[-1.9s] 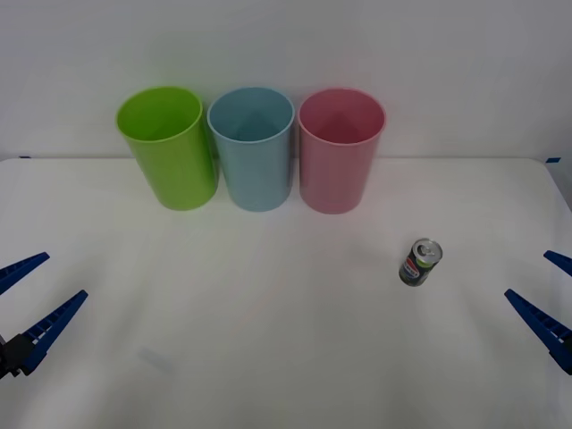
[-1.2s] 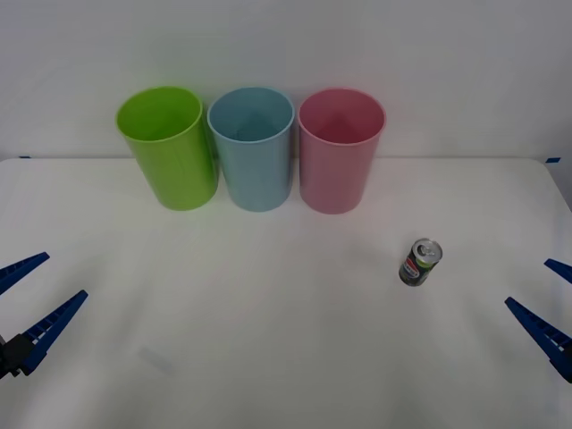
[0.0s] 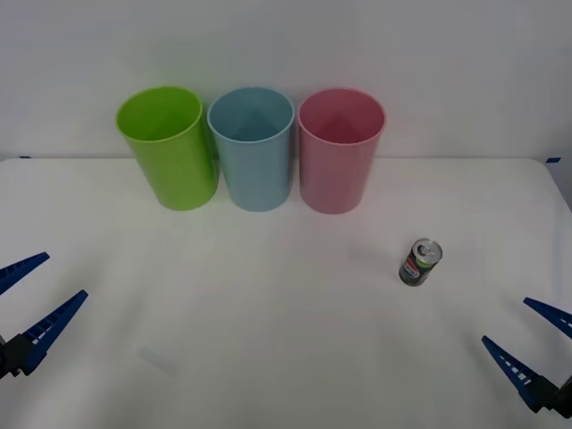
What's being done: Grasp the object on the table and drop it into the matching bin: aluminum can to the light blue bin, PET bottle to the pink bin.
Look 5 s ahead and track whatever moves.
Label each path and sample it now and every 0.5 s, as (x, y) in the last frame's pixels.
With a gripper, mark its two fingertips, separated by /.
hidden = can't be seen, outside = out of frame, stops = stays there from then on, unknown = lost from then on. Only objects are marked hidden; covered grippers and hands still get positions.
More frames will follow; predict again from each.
black Pepsi can: (420, 262) (420, 262) (420, 262) (420, 262) (420, 262) (420, 262) (420, 262) (419, 261) (418, 260) (430, 255) (434, 246)
robot's right gripper: (489, 337)/(527, 302) (463, 325)/(499, 294) (438, 309)/(477, 280) (418, 294)/(457, 268) (402, 278)/(441, 254) (389, 266)/(429, 246) (386, 265)/(426, 244) (398, 258)/(415, 250) (404, 254)/(407, 252) (415, 247)/(418, 245) (418, 237)/(421, 235)

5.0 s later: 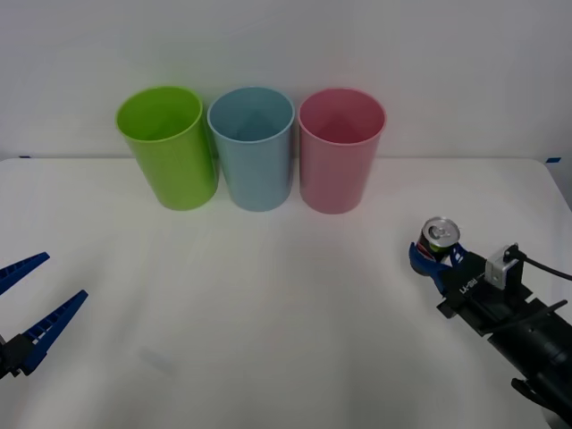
black Pepsi can: (434, 246) (431, 225) (407, 186) (382, 147) (361, 107) (338, 76) (304, 62) (274, 59) (256, 58) hidden hidden
robot's right gripper: (418, 237)/(421, 235) (410, 219)/(413, 216) (387, 187)/(390, 184) (361, 144)/(364, 141) (341, 99)/(344, 97) (322, 68)/(325, 66) (287, 58)/(290, 57) (254, 51)/(257, 50) (238, 55)/(241, 54) (228, 60)/(254, 48) (226, 63)/(270, 44)

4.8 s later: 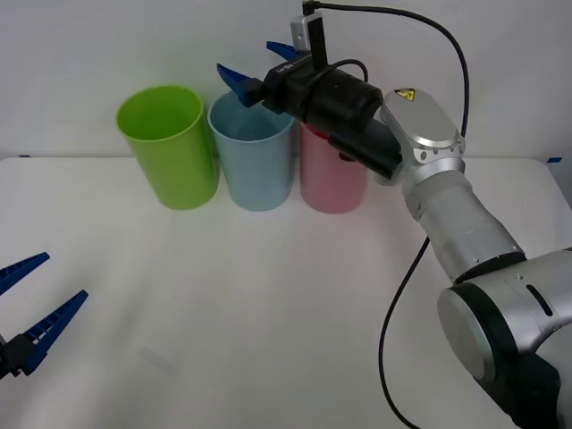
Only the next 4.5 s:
robot's right gripper: (220, 64)/(264, 44) (239, 70)/(280, 49) (270, 87)/(307, 59) (303, 113)/(338, 81) (344, 144)/(380, 110) (381, 190)/(420, 153) (415, 236)/(456, 200) (446, 271)/(490, 239) (466, 296)/(512, 268) (479, 311)/(524, 283)

